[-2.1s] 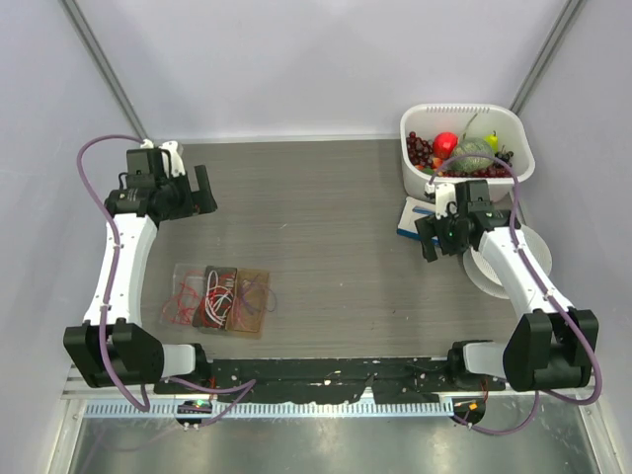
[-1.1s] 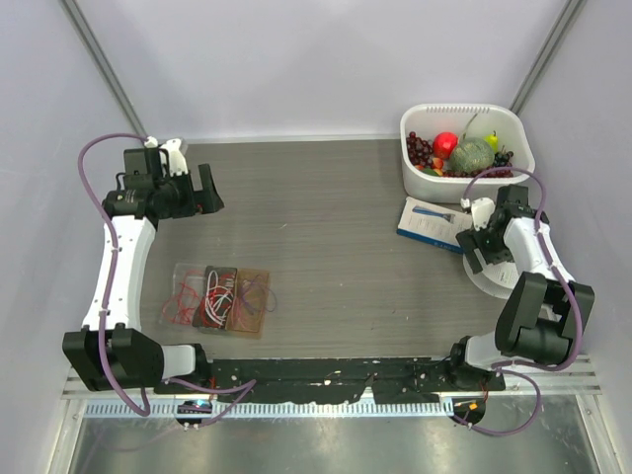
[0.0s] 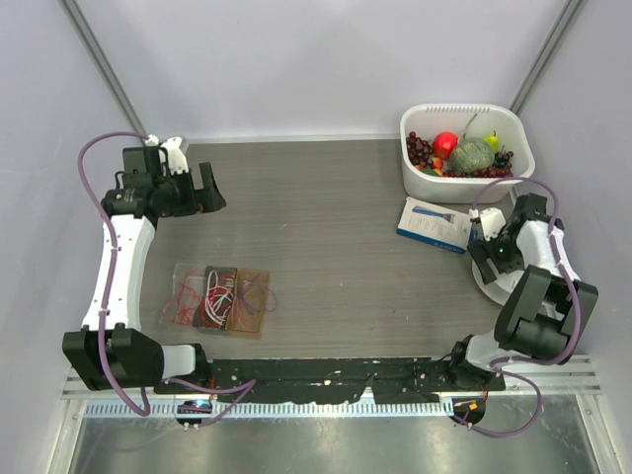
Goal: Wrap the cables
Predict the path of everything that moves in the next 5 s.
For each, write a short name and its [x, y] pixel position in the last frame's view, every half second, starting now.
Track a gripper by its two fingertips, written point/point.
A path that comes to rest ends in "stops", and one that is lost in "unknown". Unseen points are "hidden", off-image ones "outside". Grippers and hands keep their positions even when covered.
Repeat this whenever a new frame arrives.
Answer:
white plastic spool: [515, 266] [477, 257] [397, 233] [347, 252] [342, 251] stops
thin purple cable: [256, 297] [256, 297] [256, 297] [256, 297] [256, 297] [256, 297] [256, 297] [256, 297] [256, 297] [256, 293] [257, 276]
robot's left gripper: [192, 207]/[225, 202] [193, 206]/[226, 201] [199, 212]/[229, 205] [192, 230]/[224, 230] [202, 245]/[229, 254] [221, 246]/[240, 266] [250, 276]/[246, 309] [258, 284]/[252, 298] [261, 281]/[254, 295] [257, 291]/[254, 295] [250, 274]/[250, 275]
robot's right gripper: [486, 282]/[512, 270] [484, 250]/[511, 237] [376, 249]/[390, 226] [337, 283]/[345, 257] [330, 283]/[340, 258] [320, 271]/[333, 246] [350, 227]/[368, 208] [356, 230]/[374, 214] [354, 232]/[372, 216] [354, 234]/[371, 218] [356, 228]/[373, 212]

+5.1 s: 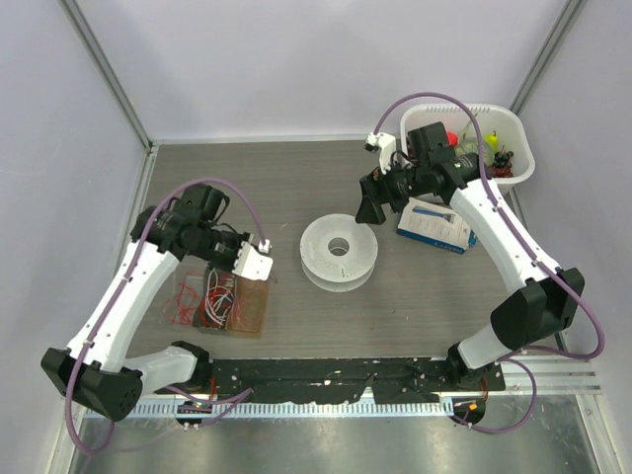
thin purple cable: [257, 271] [280, 215] [297, 193] [307, 180] [307, 181] [316, 188] [348, 182] [349, 165] [339, 169] [355, 170] [341, 164]
robot's left gripper: [253, 262]/[252, 262] [276, 201]/[276, 201] [296, 161]/[296, 161] [298, 155]/[298, 156] [298, 156]/[299, 157] [280, 145]/[300, 160] [263, 163]/[280, 169] [281, 161]/[293, 187] [284, 194]/[299, 212] [305, 196]/[316, 230] [302, 246]/[302, 247]
robot's right gripper: [357, 220]/[374, 203] [357, 211]/[373, 192] [345, 218]/[355, 192] [328, 229]/[333, 201] [314, 233]/[318, 211] [304, 208]/[304, 208] [337, 119]/[337, 119] [333, 125]/[333, 125] [331, 113]/[331, 113] [331, 112]/[331, 112] [338, 101]/[338, 101]

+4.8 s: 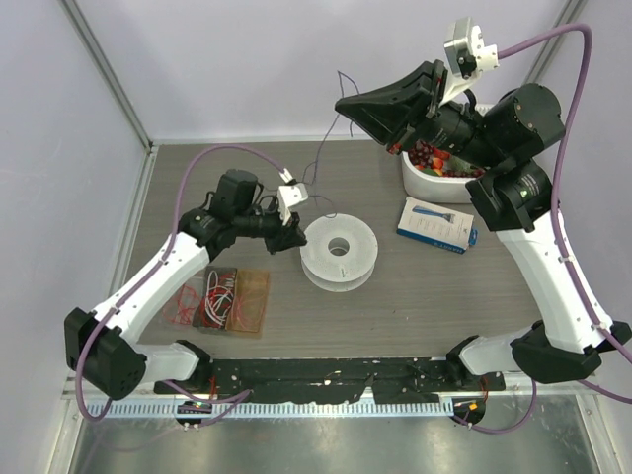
thin purple cable: [325, 161] [375, 170] [341, 162] [341, 161] [354, 145] [373, 127] [380, 117] [331, 161] [308, 212] [329, 205] [333, 206]
robot's left gripper: [306, 239]/[308, 242] [297, 225]/[305, 260] [319, 225]/[322, 233] [293, 246]/[293, 247] [261, 247]/[262, 247] [228, 229]/[228, 230] [216, 224]/[216, 224] [207, 185]/[207, 186] [240, 171]/[241, 171] [275, 178]/[275, 178] [272, 164]/[272, 165]
robot's right gripper: [337, 102]/[337, 102] [342, 104]/[342, 104] [344, 103]/[344, 103] [372, 80]/[372, 80] [474, 28]/[474, 28] [547, 11]/[547, 11] [570, 7]/[570, 7] [457, 104]/[457, 104] [391, 186]/[391, 186] [390, 170]/[390, 170] [398, 158]/[398, 158]

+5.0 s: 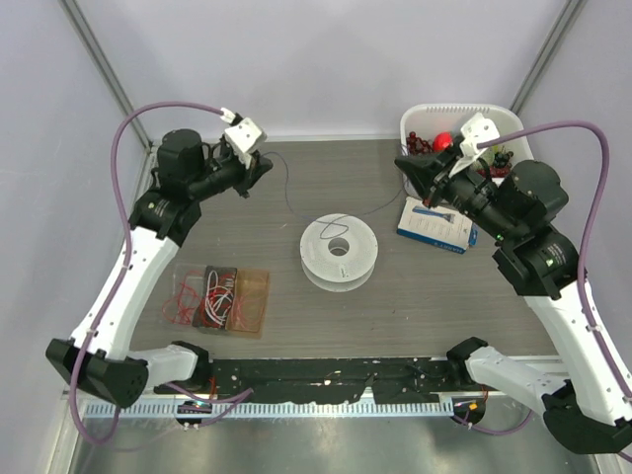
thin purple cable: [333, 206] [357, 85] [360, 103] [380, 97] [371, 88] [358, 86] [349, 85] [344, 84] [349, 97] [371, 133] [334, 149]
robot's left gripper: [272, 163]/[272, 164] [276, 165]/[276, 165] [238, 239]/[238, 240] [216, 228]/[216, 228] [210, 218]/[210, 218] [205, 214]/[205, 215] [201, 213]/[201, 213] [195, 213]/[195, 213] [191, 211]/[191, 211] [215, 192]/[215, 193] [223, 158]/[224, 158]
robot's right gripper: [398, 157]/[398, 157] outside outside outside outside outside outside outside outside [491, 15]/[491, 15] [393, 138]/[393, 138]

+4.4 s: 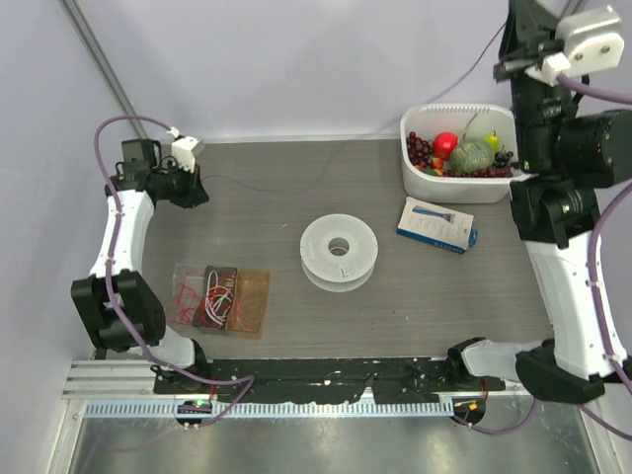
thin purple cable: [375, 131] [338, 147] [301, 163] [301, 163] [300, 176] [297, 192] [297, 201] stops
robot's left gripper: [208, 197]/[209, 198] [225, 164]/[226, 164] [212, 139]/[213, 139] [191, 125]/[223, 128] [219, 133]/[241, 154] [265, 153]/[273, 184] [290, 192]/[290, 209] [298, 201]/[297, 215] [303, 210]/[302, 218] [298, 215]/[298, 215] [296, 207]/[296, 207]
robot's right gripper: outside [395, 138]/[395, 138] [369, 107]/[369, 107] [352, 72]/[352, 72] [320, 118]/[320, 118] [299, 185]/[299, 185] [299, 210]/[299, 210] [299, 216]/[299, 216] [300, 221]/[300, 221] [307, 222]/[306, 211] [315, 219]/[316, 202]

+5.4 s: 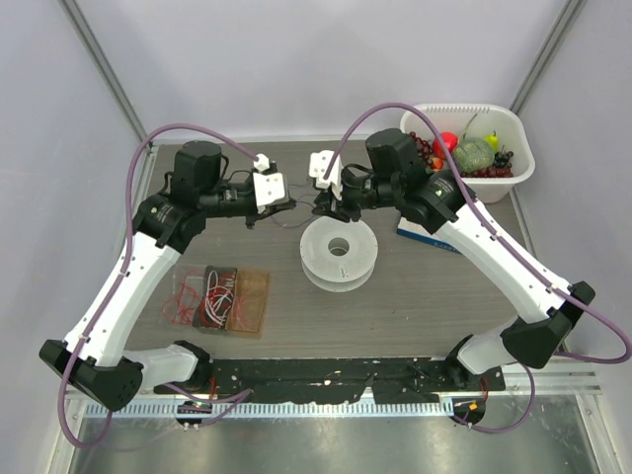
robot's left gripper: [297, 205]/[297, 205] [297, 198]/[297, 198] [298, 185]/[298, 185] [295, 179]/[296, 180] [296, 177]/[296, 177] [297, 177]/[297, 177] [298, 175]/[298, 175] [286, 174]/[295, 198] [298, 176]/[303, 195] [297, 182]/[297, 183] [276, 176]/[276, 176]
robot's right gripper: [313, 212]/[313, 204] [304, 206]/[304, 206] [296, 197]/[296, 197] [302, 184]/[302, 184] [300, 191]/[301, 187] [298, 190]/[299, 185] [294, 188]/[295, 188] [298, 196]/[298, 196] [297, 201]/[297, 201] [298, 199]/[301, 185] [301, 186]/[318, 157]

